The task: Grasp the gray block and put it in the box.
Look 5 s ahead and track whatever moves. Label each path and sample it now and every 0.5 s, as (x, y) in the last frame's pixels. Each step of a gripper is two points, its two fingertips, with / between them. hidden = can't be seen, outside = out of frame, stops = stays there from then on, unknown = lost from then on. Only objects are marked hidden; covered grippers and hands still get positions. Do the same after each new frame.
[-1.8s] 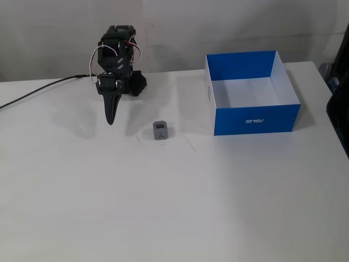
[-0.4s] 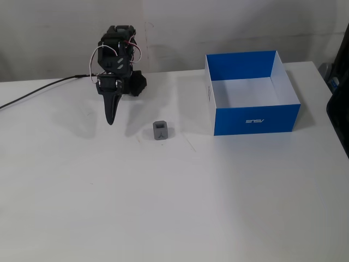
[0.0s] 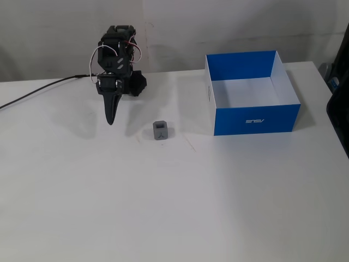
black gripper: (111, 123)/(111, 124) (111, 123)/(111, 124) (122, 121)/(123, 121) (129, 119)/(132, 119) (136, 117)/(141, 118) (146, 117)/(153, 119) (148, 120)/(161, 123) (148, 123)/(167, 129) (147, 127)/(170, 134) (150, 126)/(173, 133) (150, 128)/(168, 134)

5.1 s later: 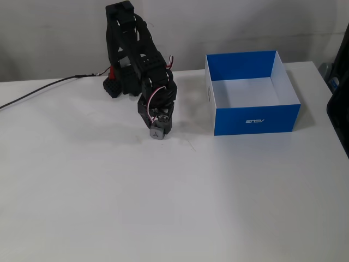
gray block: (158, 130) (162, 127) (196, 102) (221, 84) (232, 90) (230, 109) stops
black gripper: (150, 128)/(167, 134) (155, 124)/(172, 130) (187, 100)/(206, 105) (212, 85)/(230, 85) (226, 77)/(244, 74) (223, 85)/(236, 83) (190, 108)/(194, 109) (133, 127)/(135, 128) (112, 116)/(113, 117) (116, 109)/(117, 110) (115, 120)/(116, 121)

